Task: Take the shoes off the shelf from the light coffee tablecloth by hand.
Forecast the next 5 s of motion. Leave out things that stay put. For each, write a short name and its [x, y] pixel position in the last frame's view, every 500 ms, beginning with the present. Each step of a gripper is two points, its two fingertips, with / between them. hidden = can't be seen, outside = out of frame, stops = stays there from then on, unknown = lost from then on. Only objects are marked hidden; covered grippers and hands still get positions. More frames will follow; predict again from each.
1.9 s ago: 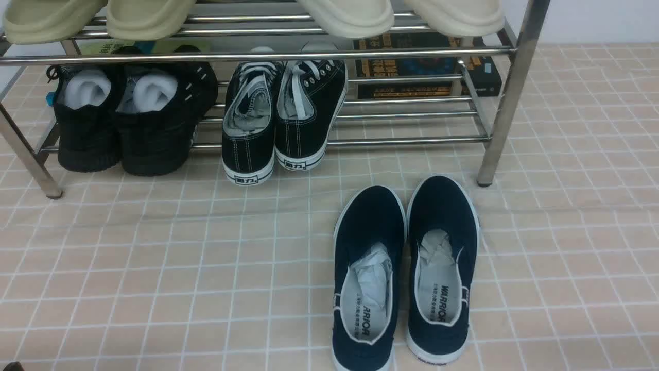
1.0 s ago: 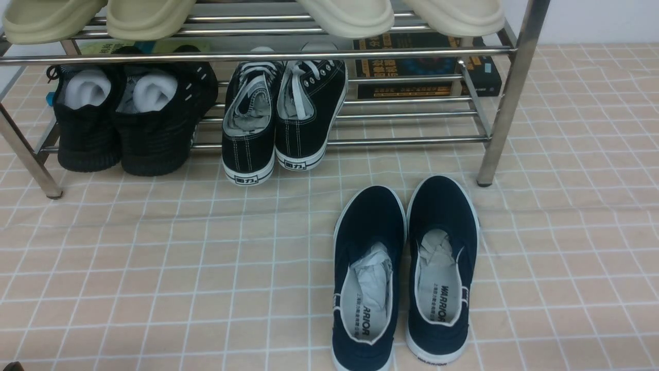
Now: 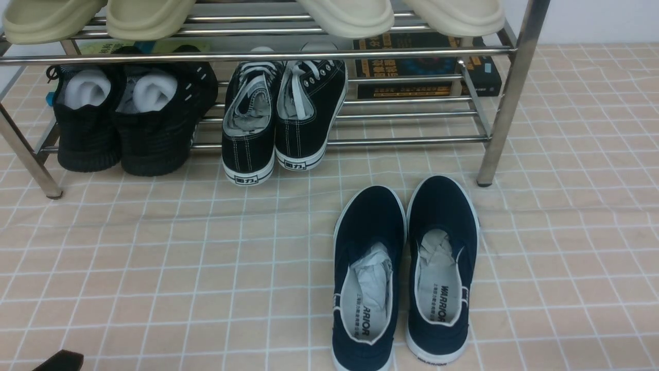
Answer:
black knit sneaker: [93, 112] [93, 112] [93, 112] [93, 112] [93, 112] [93, 112] [92, 113] [91, 114] [85, 116] [56, 122] [36, 118]
robot's left gripper: outside/[69, 366] [42, 353]/[37, 336] [51, 307]/[51, 306] [4, 191]/[9, 188] [14, 143]/[45, 110] [36, 125]/[49, 85] [51, 147]/[62, 109] [58, 158]/[71, 123] [59, 148]/[63, 142] [1, 127]/[7, 121] outside

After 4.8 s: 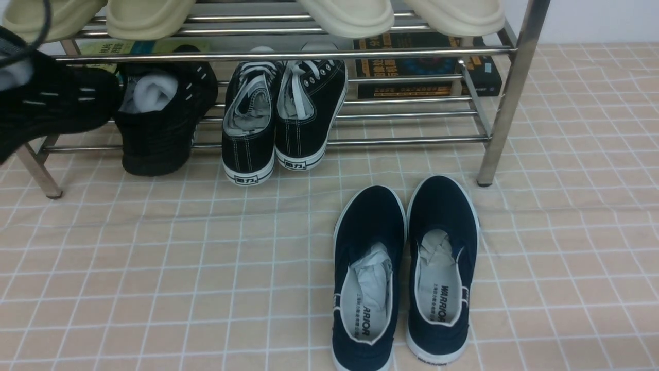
black knit sneaker: [39, 101] [28, 153] [22, 204] [20, 224] [22, 227] [34, 251] [42, 265] [48, 276] [54, 285] stops
robot's left gripper: outside outside outside outside outside outside outside outside/[6, 285] outside [78, 193]/[78, 193] [124, 160]/[138, 149]

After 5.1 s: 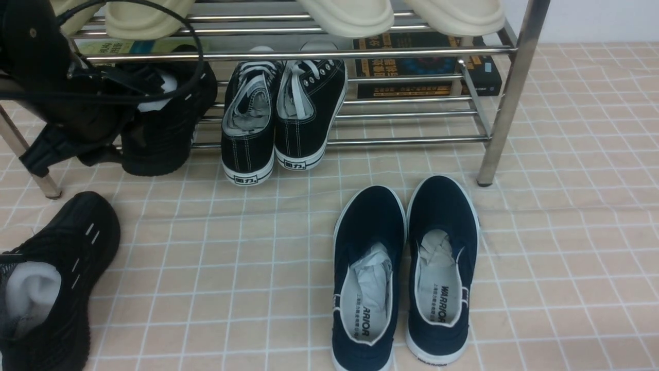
black knit sneaker: [163, 111] [163, 111] [163, 111] [163, 111] [164, 113] [167, 115] [147, 134] [125, 160] [125, 190] [146, 202] [149, 235]
robot's left gripper: [121, 157]/[139, 142] [103, 135]/[122, 104] [95, 123]/[110, 91] [120, 144]/[134, 113] [123, 154]/[137, 125] [129, 154]/[133, 149] [97, 153]/[103, 148] [63, 156]/[71, 151] [44, 201]/[52, 195] [91, 196]/[99, 190] [93, 252]/[99, 244]

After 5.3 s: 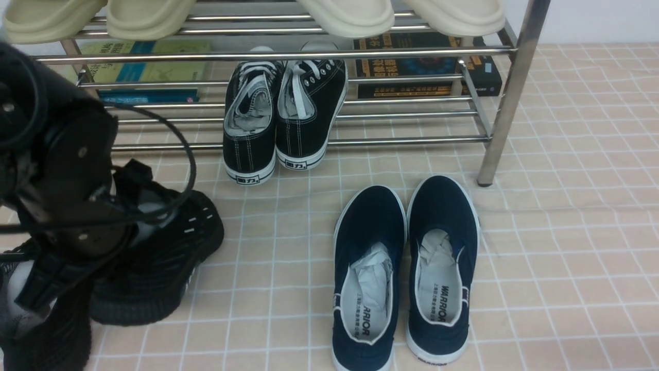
black knit sneaker: [153, 253] [153, 260] [153, 266] [156, 275] stops
robot's left gripper: [104, 272]/[109, 264] [95, 280]/[101, 273] [103, 300]/[110, 295] [86, 307]/[126, 295] [87, 261]/[89, 261] [16, 283]/[16, 283] [60, 298]/[62, 298] [26, 311]/[29, 311] outside [60, 321]/[66, 322] [13, 322]/[20, 321]

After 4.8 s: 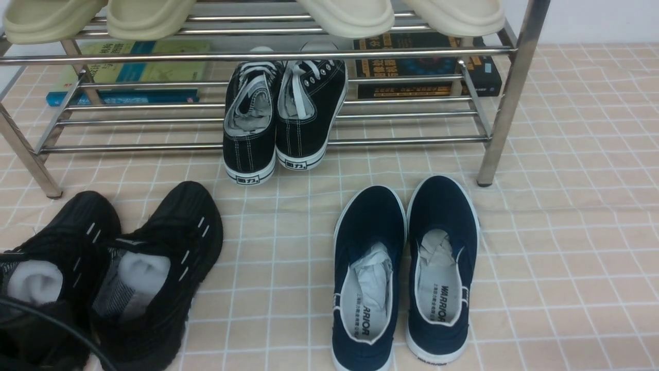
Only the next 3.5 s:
robot's left gripper: [56, 319]/[63, 319] outside outside outside stops

